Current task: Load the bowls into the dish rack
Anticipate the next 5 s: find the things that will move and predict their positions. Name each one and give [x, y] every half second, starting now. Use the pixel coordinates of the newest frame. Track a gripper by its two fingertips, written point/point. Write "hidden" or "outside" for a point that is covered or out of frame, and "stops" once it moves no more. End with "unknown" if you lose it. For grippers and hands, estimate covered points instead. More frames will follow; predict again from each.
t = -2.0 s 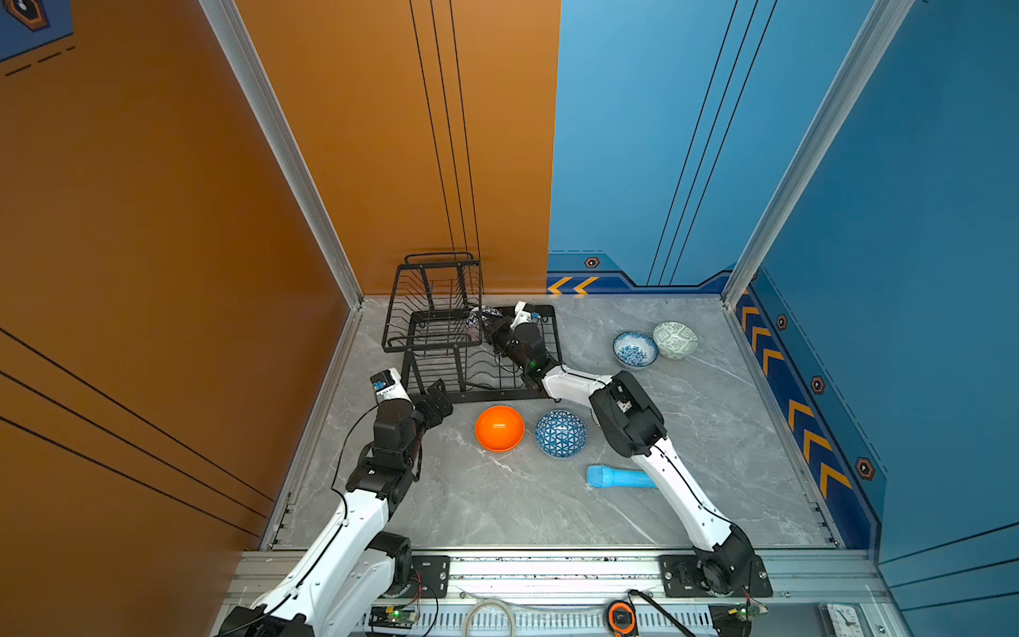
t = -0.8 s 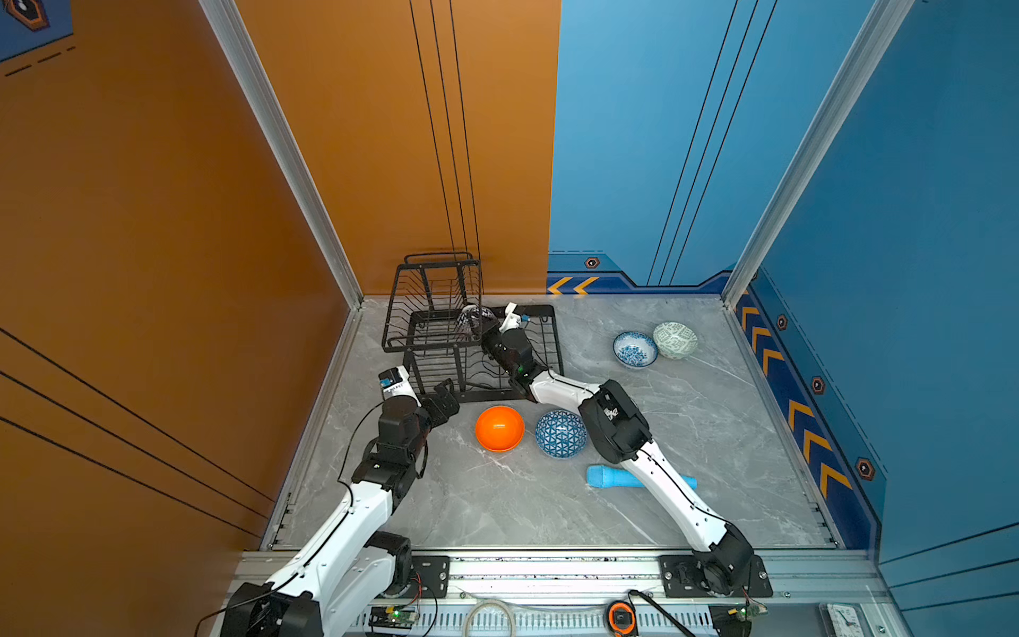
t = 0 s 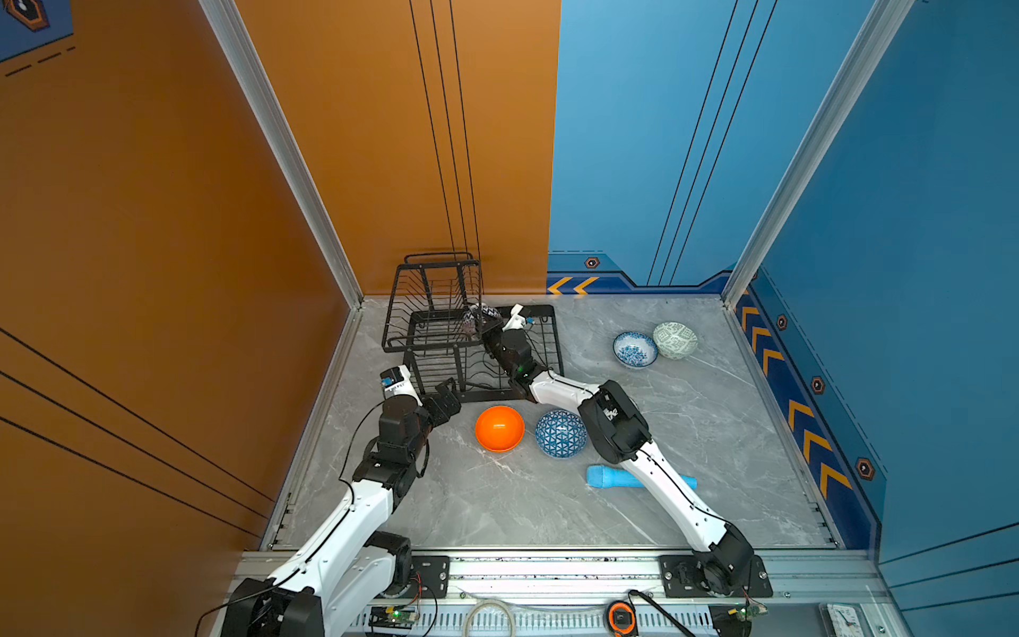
robot's left gripper: [421, 396]/[453, 381] [421, 395]/[453, 380] [421, 395]/[453, 380] [421, 395]/[453, 380] [423, 395]/[454, 380] [423, 395]/[455, 380] [426, 396]/[458, 382] [433, 403]/[463, 388] [442, 417]/[472, 402] [452, 437]/[483, 422] [469, 437]/[491, 430]
robot's right gripper: [475, 311]/[475, 312] [474, 314]/[475, 315] [474, 314]/[475, 315] [474, 314]/[476, 319] [476, 312]/[479, 319] [479, 309]/[482, 318] [482, 303]/[486, 313] [513, 311]/[518, 324] [530, 297]/[541, 320] [535, 316]/[564, 330] [552, 347]/[591, 349]

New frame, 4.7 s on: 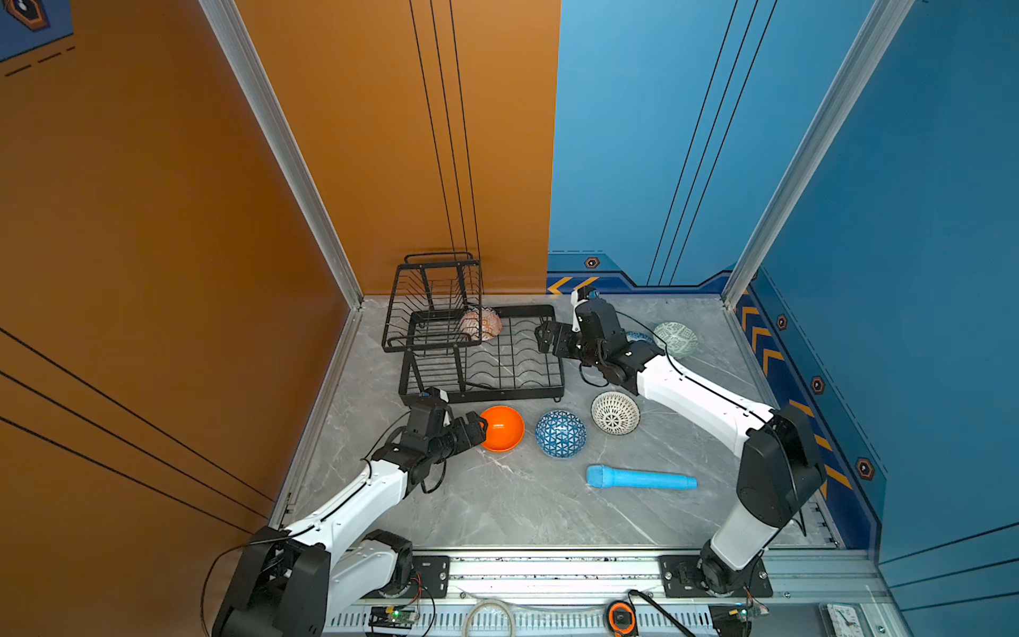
orange bowl: [500, 428] [500, 429] [502, 428] [513, 419] [549, 386] [580, 330] [583, 300] [576, 297] [568, 297] [565, 293] [572, 289]
robot's left gripper: [455, 439]/[486, 424] [475, 440]/[491, 435] [485, 435]/[487, 434] [491, 417]/[494, 416] [531, 386]/[535, 386] [563, 311]/[567, 311] [558, 295]/[562, 295] [554, 288]/[558, 287] [552, 293]/[556, 293] [545, 297]/[553, 297] [523, 298]/[561, 298]
robot's right gripper: [537, 331]/[572, 337] [555, 351]/[595, 352] [569, 353]/[609, 355] [577, 351]/[614, 360] [581, 328]/[615, 343] [587, 276]/[614, 298] [592, 265]/[614, 291] [573, 267]/[585, 291] [572, 272]/[575, 282] [562, 278]/[563, 281] [568, 272]/[569, 274]

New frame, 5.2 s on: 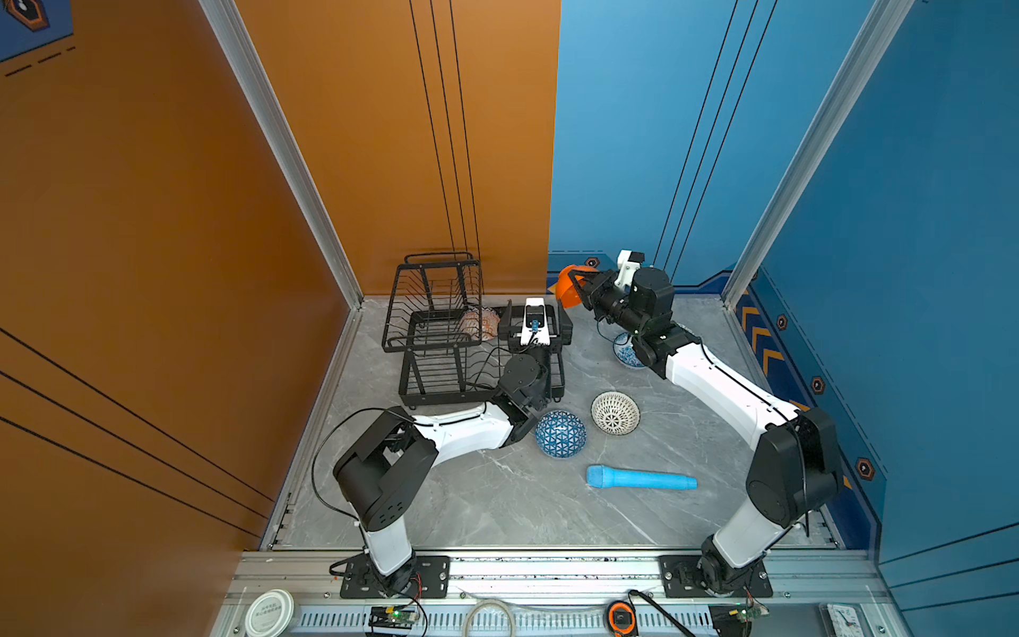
orange bowl: [575, 287] [556, 298] [537, 310] [518, 320] [499, 327] [483, 332] stops
robot's left gripper: [513, 301]/[560, 301] [473, 302]/[519, 303] [439, 308]/[481, 304] [440, 312]/[480, 307] [435, 312]/[474, 305] [430, 308]/[468, 302] [420, 307]/[455, 296] stops
robot's right gripper: [570, 273]/[571, 275] [573, 270]/[573, 271] [534, 296]/[535, 298] [505, 315]/[505, 316] [491, 321]/[491, 323] [475, 326]/[475, 327] stops

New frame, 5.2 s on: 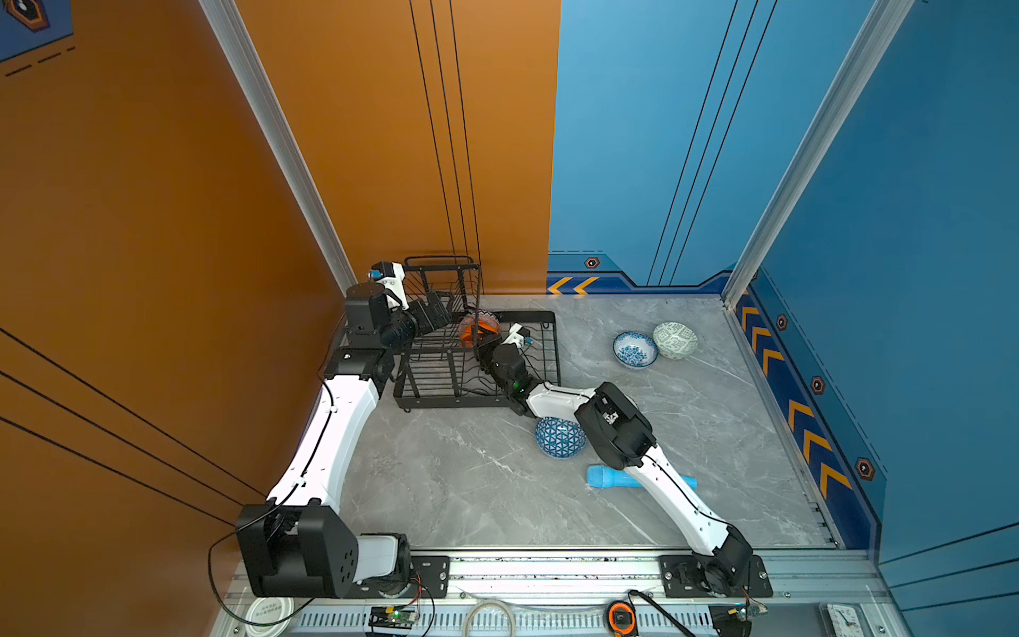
robot's left gripper: [419, 308]/[452, 296] [419, 308]/[452, 296] [419, 308]/[452, 296] [419, 308]/[452, 296] [419, 308]/[452, 297] [418, 309]/[451, 297] [415, 307]/[449, 296] [462, 313]/[500, 312] [519, 346]/[558, 356] [524, 408]/[563, 415] [519, 427]/[555, 426]
robot's right gripper: [472, 327]/[473, 331] [472, 327]/[473, 333] [473, 327]/[474, 336] [474, 326]/[476, 337] [477, 331]/[480, 344] [485, 328]/[490, 347] [497, 317]/[506, 341] [544, 292]/[558, 317] [593, 308]/[621, 329] [610, 347]/[644, 361] [611, 359]/[645, 373]

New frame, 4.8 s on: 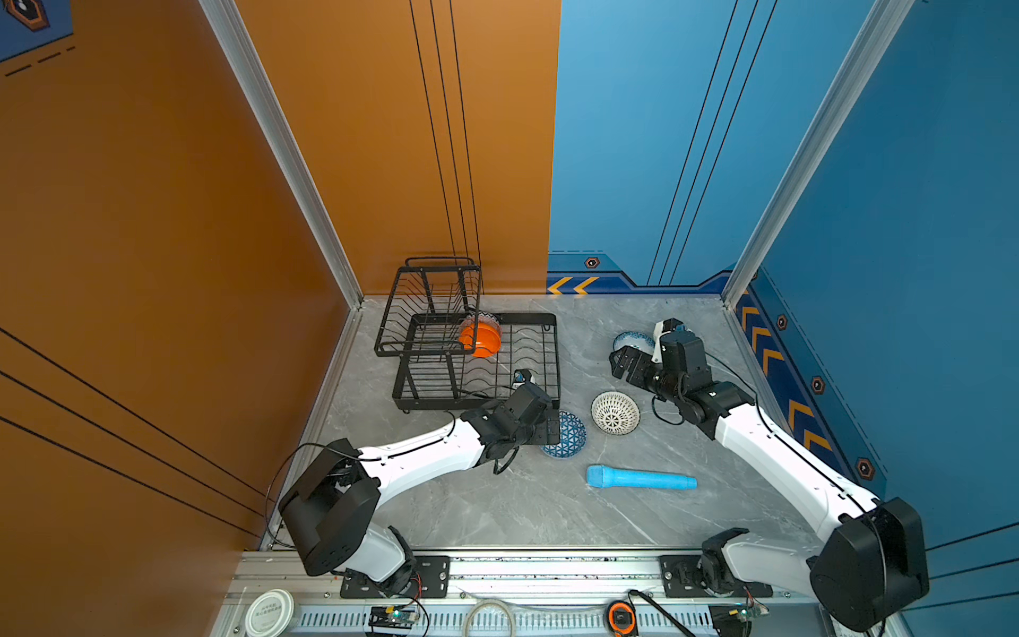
dark blue patterned bowl: [559, 433] [560, 433] [564, 433] [570, 430] [569, 419] [568, 408] [569, 387] [568, 355] [573, 332] [570, 326] [563, 317]
robot's left gripper: [518, 422]/[558, 423] [526, 432]/[552, 431] [543, 424]/[553, 424] [548, 426]/[552, 426] [547, 418]/[551, 418] [544, 405]/[547, 404] [548, 388]/[551, 388] [544, 353]/[547, 353] [548, 326]/[551, 326] [547, 322]/[551, 322] [541, 319]/[545, 319]
robot's right gripper: [611, 356]/[645, 371] [618, 360]/[650, 376] [620, 357]/[651, 374] [621, 356]/[650, 374] [622, 355]/[650, 374] [620, 354]/[646, 375] [608, 338]/[632, 360] [593, 312]/[610, 337] [573, 289]/[586, 316] [569, 296]/[575, 312] [559, 303]/[560, 305]

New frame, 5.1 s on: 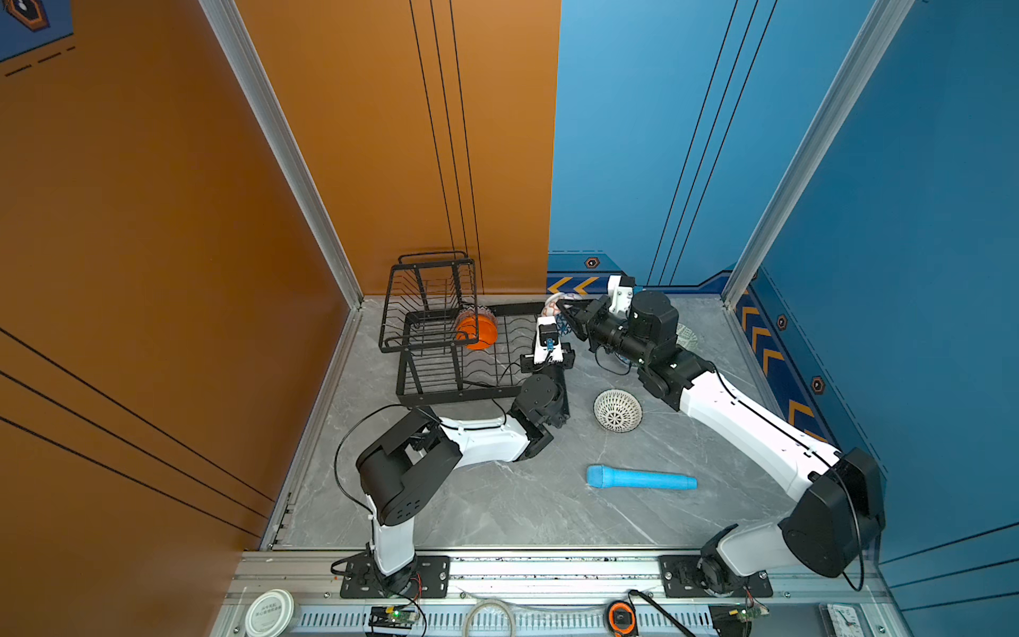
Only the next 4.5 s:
dark blue patterned bowl: [562, 315] [575, 306] [576, 298] [537, 325] [511, 334] [493, 344] [480, 349] stops
robot's left gripper: [541, 319]/[545, 319] [515, 323]/[560, 320] [496, 314]/[544, 315] [458, 304]/[502, 302] [442, 308]/[484, 302] [435, 308]/[475, 301] [432, 311]/[470, 302] stops
robot's right gripper: [559, 303]/[559, 305] [568, 301]/[568, 302] [573, 290]/[573, 292] [533, 317]/[533, 318] [506, 326]/[506, 327] [489, 334]/[489, 335] [476, 337]/[477, 338] stops

